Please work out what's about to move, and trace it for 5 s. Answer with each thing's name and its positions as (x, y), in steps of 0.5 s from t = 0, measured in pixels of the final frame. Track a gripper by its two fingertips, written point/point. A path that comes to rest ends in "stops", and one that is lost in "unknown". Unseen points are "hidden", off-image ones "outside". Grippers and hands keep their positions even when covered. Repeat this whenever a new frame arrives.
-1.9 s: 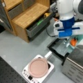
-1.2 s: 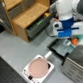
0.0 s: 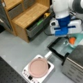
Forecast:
teal bowl: (77, 40) (75, 39) (74, 37) (72, 36) (69, 36) (67, 36) (63, 36) (56, 37) (49, 38) (42, 39) (37, 40)
orange toy carrot: (72, 40) (71, 39) (70, 37) (67, 36) (64, 36) (62, 35) (59, 35) (52, 36) (46, 37) (39, 38) (34, 39)
gripper: (68, 39)/(68, 39) (67, 37)/(67, 37) (65, 35)/(66, 35) (63, 34)/(64, 34) (60, 33)/(60, 33) (58, 32)/(58, 32) (54, 32)/(55, 32) (47, 33)/(47, 33) (40, 33)/(41, 33) (34, 35)/(34, 35) (29, 35)/(30, 35)

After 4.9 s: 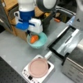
teal bowl: (37, 40) (35, 41) (32, 43) (28, 44) (24, 46) (21, 48) (18, 50) (17, 52) (16, 53) (15, 54) (15, 55)
orange toy carrot: (34, 39) (32, 40) (30, 41) (26, 43) (23, 45) (20, 47) (17, 50) (16, 51) (15, 52) (14, 53) (14, 54)
gripper: (30, 35)/(30, 35) (28, 36)/(28, 36) (25, 38)/(25, 38) (21, 38)/(21, 38) (19, 40)/(19, 40) (14, 42)/(14, 42) (12, 45)/(12, 45) (11, 46)/(12, 46) (10, 47)/(10, 47) (9, 49)/(10, 49) (9, 49)/(9, 49)

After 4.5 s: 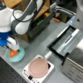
orange toy carrot: (14, 53) (14, 54) (15, 55) (15, 56) (15, 56) (15, 56) (15, 56) (15, 56) (15, 57) stops
gripper: (9, 49)/(10, 49) (9, 49)/(9, 49) (9, 49)/(10, 50) (8, 48)/(10, 50) (6, 47)/(12, 52) (5, 46)/(12, 52) (5, 46)/(12, 52) (5, 46)/(11, 51) (4, 43)/(10, 48) (5, 38)/(11, 43) (7, 36)/(15, 42)

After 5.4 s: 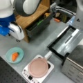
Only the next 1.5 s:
gripper: (10, 35)/(18, 41) (13, 34)/(21, 39) (20, 32)/(28, 37) (30, 29)/(39, 34)

